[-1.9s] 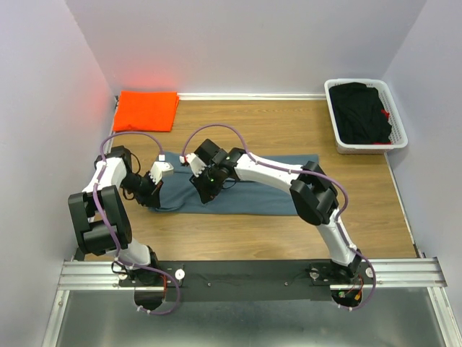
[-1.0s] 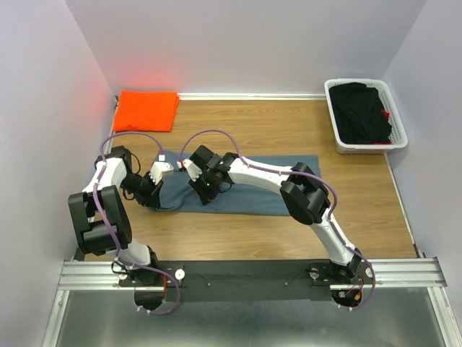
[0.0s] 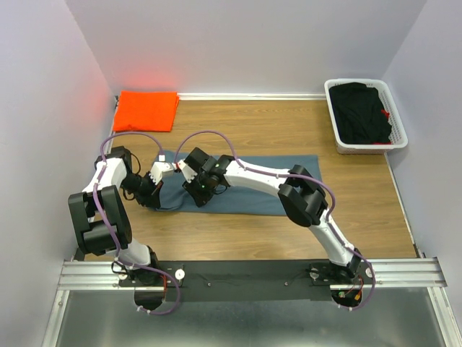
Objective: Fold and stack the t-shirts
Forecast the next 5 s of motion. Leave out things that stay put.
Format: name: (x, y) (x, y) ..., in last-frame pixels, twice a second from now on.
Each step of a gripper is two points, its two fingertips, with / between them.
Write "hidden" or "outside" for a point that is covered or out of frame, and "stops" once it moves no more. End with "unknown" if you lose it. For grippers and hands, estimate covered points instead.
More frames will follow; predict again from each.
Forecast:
blue-grey t-shirt: (237, 184) (237, 184) (237, 184) (237, 184) (237, 185) (237, 185) (237, 186) (237, 186) (238, 186) (242, 185) (244, 177)
robot's left gripper: (160, 206)/(160, 206) (160, 206)/(160, 206) (160, 206)/(160, 206) (157, 204)/(157, 204) (156, 204)/(156, 204) (161, 181)/(161, 181) (168, 171)/(168, 171) (163, 158)/(166, 161) (176, 178)/(177, 179) (189, 161)/(190, 161) (205, 116)/(218, 127)
robot's right gripper: (198, 206)/(201, 202) (200, 203)/(200, 203) (202, 202)/(202, 202) (203, 202)/(203, 202) (207, 205)/(207, 205) (211, 197)/(211, 197) (213, 192)/(214, 191) (223, 175)/(227, 171) (263, 172)/(267, 170) (276, 184)/(280, 181) (268, 186)/(274, 182)

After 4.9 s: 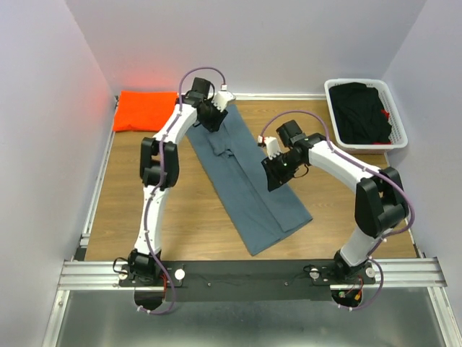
blue-grey t-shirt: (244, 177) (244, 177) (236, 187) (238, 182) (241, 174) (241, 172) (241, 172) (240, 165) (241, 161) stops
robot's left gripper: (210, 123)/(217, 129) (184, 88)/(203, 99) (199, 130)/(211, 137) (218, 144)/(225, 148) (225, 126)/(235, 133) (218, 105)/(230, 113) (222, 141)/(224, 142) (220, 138)/(221, 138) (217, 134)/(225, 137) (187, 81)/(207, 98) (204, 176)/(209, 200)
robot's right gripper: (269, 190)/(274, 186) (276, 198)/(282, 194) (261, 220)/(265, 214) (263, 208)/(274, 200) (266, 183)/(280, 176) (254, 143)/(266, 138) (253, 144)/(259, 142) (254, 135)/(260, 134) (249, 133)/(261, 130) (260, 102)/(278, 90) (274, 196)/(280, 177)

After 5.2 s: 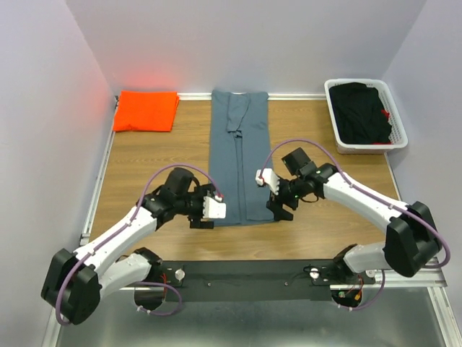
blue-grey t-shirt: (242, 160) (242, 160) (242, 160) (242, 161) (242, 162) (243, 164) (244, 156) (243, 149) stops
robot's left gripper: (214, 197)/(213, 220) (217, 213)/(214, 227) (216, 216)/(213, 225) (215, 220)/(215, 220) (214, 221)/(214, 221) (219, 221)/(219, 221) (216, 185)/(216, 185) (213, 160)/(213, 160) (214, 148)/(214, 148) (215, 142)/(214, 145) (208, 132)/(211, 138)
robot's right gripper: (274, 218)/(277, 199) (273, 226)/(273, 212) (270, 221)/(270, 212) (269, 219)/(269, 219) (272, 216)/(272, 216) (275, 217)/(275, 217) (275, 187)/(275, 187) (270, 161)/(270, 161) (268, 150)/(268, 150) (267, 145)/(268, 137) (270, 132)/(276, 123)

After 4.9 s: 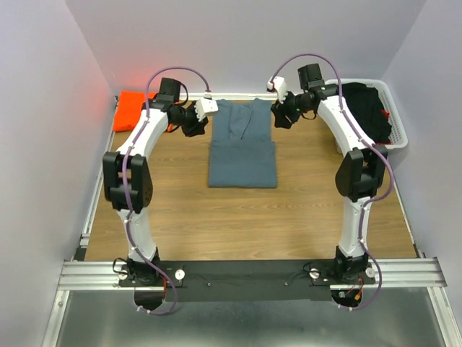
robot's left gripper: (204, 127)/(206, 133) (231, 171)/(237, 179) (237, 183)/(244, 187) (231, 190)/(238, 195) (221, 189)/(228, 193) (216, 185)/(222, 189) (224, 138)/(231, 139) (217, 141)/(224, 139) (196, 103)/(207, 124) (209, 166)/(210, 187) (210, 164)/(210, 184)
robot's right gripper: (274, 127)/(279, 117) (254, 166)/(263, 168) (246, 176)/(254, 184) (252, 180)/(260, 188) (254, 179)/(262, 184) (254, 171)/(263, 174) (250, 140)/(258, 142) (254, 136)/(262, 138) (264, 135)/(273, 125) (270, 191)/(272, 184) (269, 193)/(271, 186)

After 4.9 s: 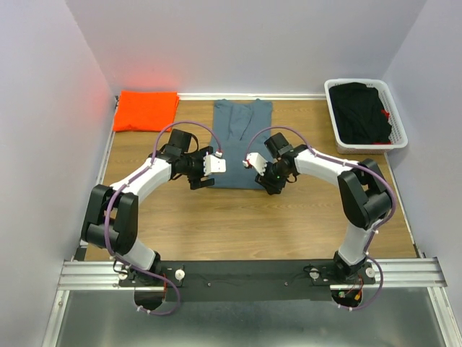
blue-grey t-shirt: (242, 146) (242, 146) (242, 146) (243, 147) (243, 145) (244, 141) (243, 156) (243, 174) (240, 176) (240, 175) (237, 204)
robot's left gripper: (210, 164)/(210, 184) (209, 165)/(209, 184) (211, 179)/(210, 190) (212, 186)/(211, 192) (212, 184)/(212, 184) (213, 167)/(213, 167) (209, 173)/(209, 173) (208, 177)/(208, 177) (206, 157)/(206, 157) (210, 161)/(210, 161) (208, 194)/(208, 194)
robot's right gripper: (269, 193)/(271, 186) (269, 185)/(269, 185) (270, 187)/(270, 187) (271, 189)/(271, 189) (271, 187)/(271, 187) (274, 169)/(274, 169) (282, 174)/(282, 174) (282, 172)/(282, 172) (274, 154)/(274, 154) (268, 161)/(268, 161) (271, 198)/(272, 195)

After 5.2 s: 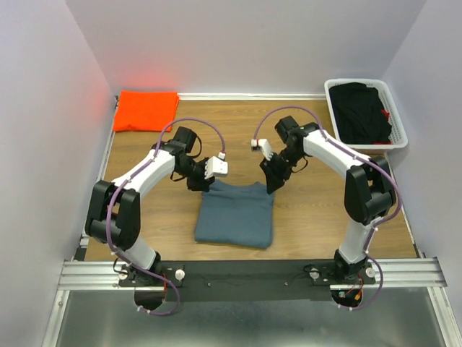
blue-grey t-shirt: (236, 215) (236, 215) (236, 215) (236, 215) (237, 214) (238, 207) stops
robot's left gripper: (210, 185)/(210, 191) (235, 189)/(233, 197) (238, 199)/(238, 202) (241, 196)/(241, 196) (241, 188)/(241, 188) (242, 179)/(242, 179) (241, 180)/(241, 180) (238, 171)/(237, 179) (217, 162)/(218, 173) (210, 169)/(213, 178) (212, 175)/(214, 179)
robot's right gripper: (268, 192)/(270, 188) (252, 173)/(253, 173) (245, 179)/(246, 179) (239, 191)/(240, 191) (238, 196)/(239, 196) (238, 196)/(239, 196) (238, 196)/(239, 196) (236, 180)/(240, 180) (241, 159)/(249, 155) (264, 175)/(272, 171) (266, 182)/(273, 178)

